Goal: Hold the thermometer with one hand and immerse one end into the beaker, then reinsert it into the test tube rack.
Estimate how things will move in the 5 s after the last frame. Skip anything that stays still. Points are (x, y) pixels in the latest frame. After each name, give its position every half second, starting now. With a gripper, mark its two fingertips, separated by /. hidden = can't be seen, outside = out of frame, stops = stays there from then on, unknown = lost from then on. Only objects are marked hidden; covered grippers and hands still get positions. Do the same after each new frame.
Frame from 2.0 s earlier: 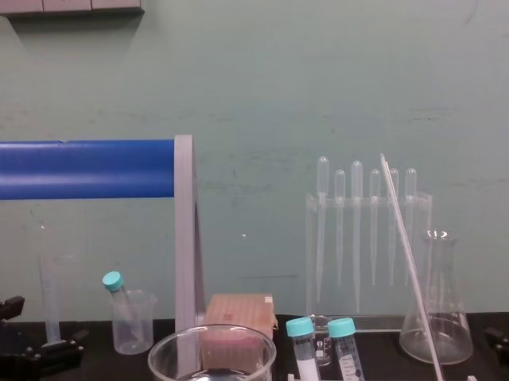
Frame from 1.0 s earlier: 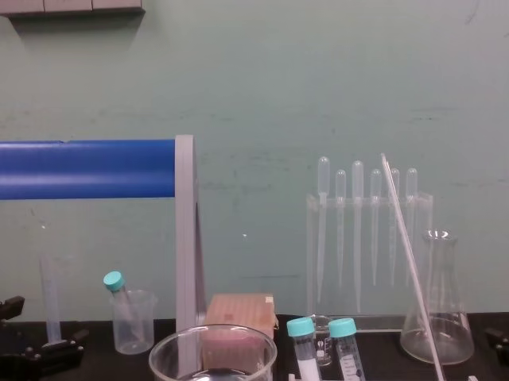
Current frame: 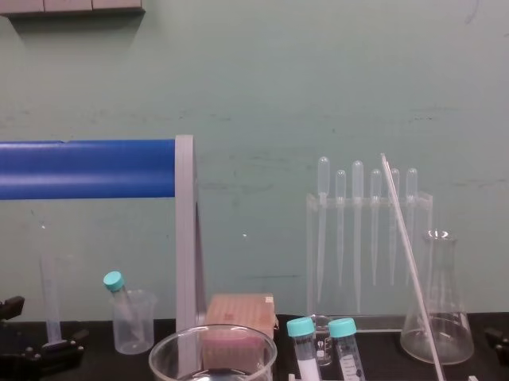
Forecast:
right gripper: (489, 335)/(507, 303) (505, 281)/(507, 262) (474, 171)/(507, 174) (420, 149)/(470, 161) (388, 177)/(437, 187) (376, 196)/(422, 205) (369, 205)/(415, 214) (367, 212)/(412, 221) (370, 214)/(411, 223) (376, 215)/(406, 221) (385, 217)/(400, 220)

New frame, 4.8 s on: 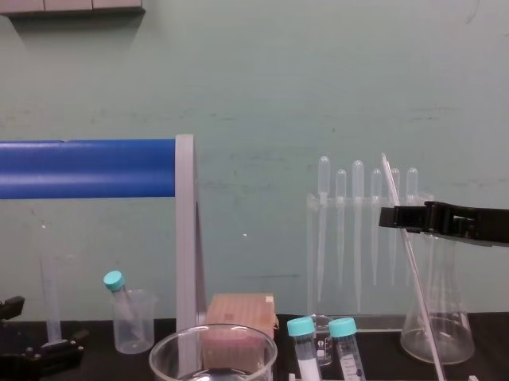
glass thermometer with red bulb: (419, 298) (424, 298) (425, 298) (427, 231) (373, 137) (300, 73) (227, 135) (209, 194) (206, 221) (203, 241) (204, 247)
right gripper: (383, 217)/(402, 221) (390, 219)/(398, 220) (392, 218)/(397, 219) (400, 141)/(405, 141) (362, 61)/(367, 61) (302, 0)/(306, 0) (214, 14)/(218, 14) (186, 81)/(190, 81) (179, 130)/(184, 127) (176, 154)/(181, 150) (178, 160)/(183, 156)

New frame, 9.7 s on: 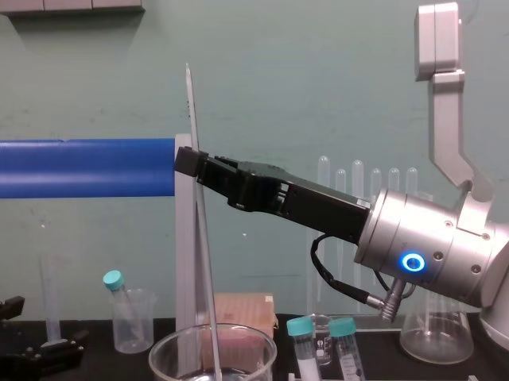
glass thermometer with red bulb: (204, 247) (204, 241) (204, 236) (224, 170) (297, 49) (417, 106) (477, 166) (448, 207) (439, 232) (435, 250) (431, 270)
right gripper: (177, 160)/(182, 156) (178, 153)/(182, 149) (178, 145)/(183, 142) (204, 66)/(208, 65) (288, 0)/(293, 0) (411, 9)/(416, 8) (466, 59)/(471, 58) (426, 115)/(431, 115) (411, 145)/(415, 143) (407, 166)/(412, 164) (403, 190)/(408, 187)

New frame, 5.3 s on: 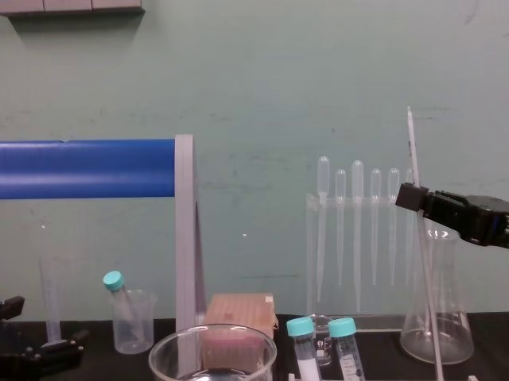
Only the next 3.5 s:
glass thermometer with red bulb: (427, 274) (427, 275) (423, 274) (400, 294) (410, 295) (420, 296) stops
right gripper: (399, 195)/(404, 192) (398, 196)/(403, 193) (394, 196)/(406, 192) (385, 196)/(408, 190) (416, 193)/(450, 188) (447, 190)/(491, 185) (492, 257)/(507, 244) (489, 295)/(507, 275)

